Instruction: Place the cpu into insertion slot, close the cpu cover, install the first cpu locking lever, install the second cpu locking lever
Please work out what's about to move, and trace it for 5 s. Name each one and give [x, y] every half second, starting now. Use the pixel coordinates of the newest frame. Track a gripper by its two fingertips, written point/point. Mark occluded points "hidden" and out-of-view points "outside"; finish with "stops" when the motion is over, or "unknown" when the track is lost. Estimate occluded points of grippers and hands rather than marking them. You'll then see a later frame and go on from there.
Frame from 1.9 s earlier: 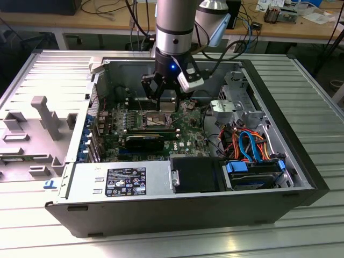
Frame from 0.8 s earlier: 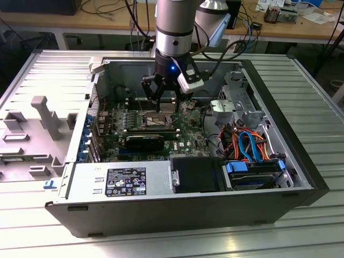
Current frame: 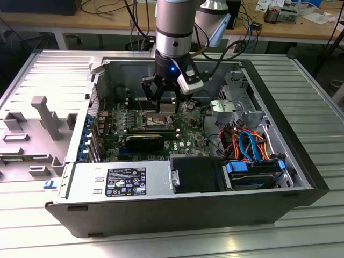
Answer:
silver CPU chip: [167, 109] [167, 109] [167, 109] [167, 109] [167, 110] [166, 110] [163, 110] [159, 109] stops
gripper: [175, 111]/[160, 110] [175, 111]/[160, 111] [175, 111]/[160, 111] [175, 111]/[160, 111] [175, 112]/[160, 111] [174, 112]/[159, 112] [171, 111]/[156, 111] [166, 111]/[151, 110] stops

